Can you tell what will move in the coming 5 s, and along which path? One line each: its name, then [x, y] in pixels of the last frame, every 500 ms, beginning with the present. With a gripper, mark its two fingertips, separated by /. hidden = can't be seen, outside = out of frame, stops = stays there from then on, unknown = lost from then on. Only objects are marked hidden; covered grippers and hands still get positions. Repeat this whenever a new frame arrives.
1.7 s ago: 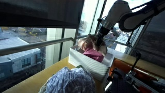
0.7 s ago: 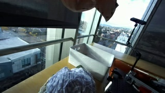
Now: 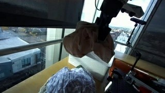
peach cloth: [89, 42] [90, 59] [90, 73] [88, 72] [85, 71] [82, 71] [78, 69] [71, 66] [63, 64] stops
gripper: [94, 38]/[94, 38] [95, 60]/[95, 60] [93, 68]/[93, 68] [91, 73]/[91, 73] [87, 66]/[87, 66] [85, 64]/[85, 64] [82, 45]/[82, 50] [91, 23]/[90, 27] [96, 29]/[95, 31] [95, 41]/[93, 43] [96, 51]/[95, 54]

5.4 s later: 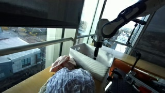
magenta cloth: hidden hidden hidden hidden [95, 60] [93, 45] [92, 34] [93, 41] [93, 52] [94, 62] [90, 67]
cream towel: hidden hidden hidden hidden hidden [90, 48] [88, 41] [89, 49] [90, 59] [92, 69] [87, 74]
gripper: [95, 56]/[95, 60] [95, 64]/[95, 68] [94, 67]/[94, 70] [95, 67]/[95, 68] [98, 59]/[98, 59] [98, 40]/[98, 40] [99, 25]/[99, 25] [101, 38]/[101, 38] [103, 50]/[103, 50] [100, 52]/[100, 52] [94, 57]/[94, 57]

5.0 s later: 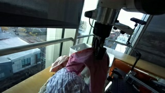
magenta cloth: [90, 67] [85, 67] [80, 72] stops
cream towel: [87, 74] [82, 72] [79, 76] stops
gripper: [94, 57]/[94, 57] [88, 56]/[88, 56] [82, 64]/[82, 64] [78, 56]/[79, 62] [82, 26]/[83, 31] [86, 28]/[86, 30] [88, 38]/[89, 40] [90, 46]/[93, 49] [85, 53]/[88, 59] [80, 54]/[83, 60] [78, 51]/[80, 56]

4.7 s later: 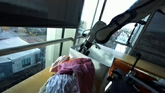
grey sock: hidden hidden hidden hidden hidden hidden hidden [85, 39] [85, 40] [85, 42] [84, 57]
white plastic basket: [91, 61] [91, 61] [91, 61] [91, 62] [90, 62] [92, 61] [95, 61] [97, 60] [96, 61] [93, 63] [93, 63]
gripper: [79, 52]/[82, 58] [77, 52]/[79, 57] [78, 57]/[79, 62] [78, 62]/[78, 66] [77, 64]/[78, 65] [78, 64]/[78, 65] [84, 55]/[84, 56] [87, 42]/[87, 42] [87, 38]/[87, 39] [87, 41]/[87, 42] [88, 60]/[88, 61]

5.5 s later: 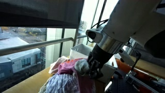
magenta cloth: [79, 72] [75, 70] [72, 69] [72, 70] [72, 72] [72, 72] [72, 71] [72, 71] [72, 71] [72, 71] [69, 72]
cream towel: [79, 76] [80, 74] [81, 72] stops
grey sock: [83, 67] [75, 60] [70, 56] [71, 59] [76, 60] [81, 64] [83, 65] [85, 65] [85, 65] [85, 66] [84, 69]
gripper: [87, 72]/[88, 74] [77, 61]/[77, 62] [72, 56]/[72, 57] [75, 61]/[74, 62] [81, 62]/[80, 63] [89, 71]/[89, 73] [89, 61]/[89, 70] [89, 41]/[89, 52] [89, 48]/[88, 59] [82, 61]/[79, 70] [78, 70]/[74, 79]

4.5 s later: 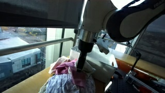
magenta cloth: [72, 71] [69, 71] [67, 68] [69, 65] [71, 51] [79, 33] [100, 18] [107, 28] [102, 37] [99, 49] [99, 64]
cream towel: [81, 72] [81, 72] [80, 70] [80, 68] [82, 55] [89, 39] [105, 25] [111, 32] [107, 42] [104, 55] [98, 65]
grey sock: [85, 66] [83, 69] [81, 66] [86, 59] [96, 39] [108, 17] [121, 7] [122, 16] [118, 26] [114, 36] hidden
gripper: [81, 61]/[79, 71] [78, 70]/[73, 79] [76, 66]/[72, 72] [78, 63]/[76, 65] [86, 46]/[85, 46] [96, 13]/[95, 13] [112, 2]/[112, 2] [114, 19]/[114, 19] [110, 29]/[110, 29] [107, 40]/[107, 40] [107, 37]/[106, 37]

